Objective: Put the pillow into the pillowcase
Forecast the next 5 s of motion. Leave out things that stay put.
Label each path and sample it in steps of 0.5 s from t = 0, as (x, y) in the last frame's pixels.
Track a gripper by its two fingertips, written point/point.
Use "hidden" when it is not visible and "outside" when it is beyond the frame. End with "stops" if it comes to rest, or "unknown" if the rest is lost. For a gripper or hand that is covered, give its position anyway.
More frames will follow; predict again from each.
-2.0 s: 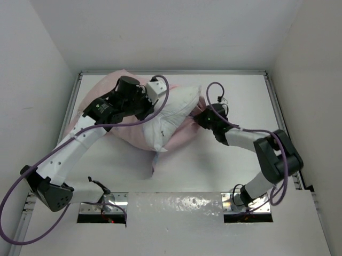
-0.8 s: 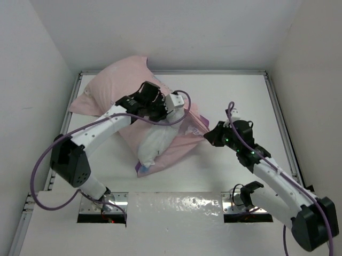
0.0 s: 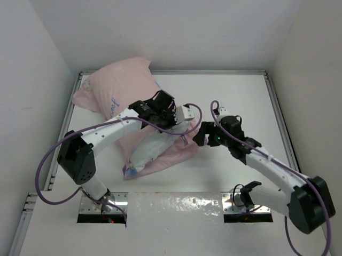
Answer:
white pillow: (140, 113) (140, 113) (141, 113) (149, 111) (149, 108) (150, 105) (150, 101) (152, 100) (152, 99) stops
pink and purple pillowcase: (137, 115) (137, 115) (139, 115) (147, 114) (147, 111) (148, 108) (148, 105) (151, 106) (152, 106) (153, 106) (152, 103)
robot's left gripper: (170, 126)/(171, 128) (169, 126)/(170, 127) (166, 130)/(166, 132) (174, 128)/(174, 130) (176, 107)/(184, 121) (165, 106)/(172, 126) (169, 118)/(169, 120) (175, 117)/(176, 118) (176, 116)/(177, 117) (174, 109)/(175, 111) (175, 108)/(176, 109)
robot's right gripper: (193, 138)/(207, 137) (186, 134)/(189, 135) (191, 128)/(191, 128) (190, 140)/(191, 140) (191, 129)/(191, 129) (190, 117)/(191, 117) (191, 102)/(201, 102) (204, 127)/(222, 131) (194, 130)/(209, 135) (196, 132)/(196, 132) (190, 133)/(190, 133)

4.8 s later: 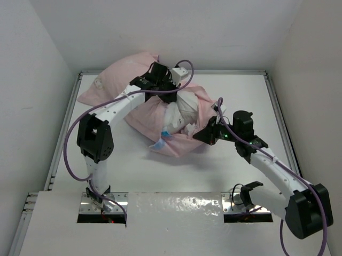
white pillow: (151, 96) (153, 99) (153, 99) (153, 98) (161, 98) (165, 99) stops
pink and purple pillowcase: (151, 102) (154, 104) (154, 104) (154, 103) (162, 104) (167, 105) (170, 107) (169, 106) (170, 106) (172, 107) (173, 108)
robot's left gripper: (174, 98)/(175, 99) (179, 104)/(185, 111) (174, 116)/(183, 132) (174, 112)/(175, 113) (180, 112)/(181, 113) (186, 113)/(193, 122) (180, 109)/(185, 121) (180, 122)/(181, 123) (178, 113)/(184, 121) (147, 67)/(161, 80) (99, 92)/(113, 94)
robot's right gripper: (192, 136)/(192, 136) (189, 125)/(190, 125) (192, 124)/(192, 124) (195, 135)/(195, 135) (193, 128)/(194, 128) (197, 112)/(197, 112) (197, 115)/(197, 115) (199, 124)/(200, 123) (201, 117)/(202, 117) (211, 74)/(230, 75) (192, 143)/(209, 134)

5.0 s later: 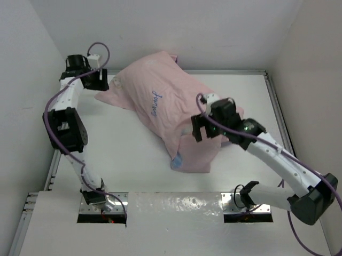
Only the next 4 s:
pink and purple pillowcase: (173, 108) (174, 108) (173, 107) (160, 89) (146, 96) (164, 114) (164, 111) (164, 115) (164, 115)
robot's left gripper: (97, 86)/(110, 88) (103, 96)/(119, 99) (111, 95)/(112, 96) (85, 71)/(86, 71) (33, 21)/(36, 22) (81, 65)/(82, 65) (85, 93)/(100, 93) (91, 95)/(106, 96) (73, 115)/(90, 113)
robot's right gripper: (194, 133)/(212, 125) (187, 166)/(204, 159) (195, 155)/(196, 155) (212, 100)/(213, 100) (266, 84)/(267, 84) (249, 89)/(249, 89) (237, 99)/(256, 104) (209, 118)/(226, 120) (234, 118)/(253, 125)

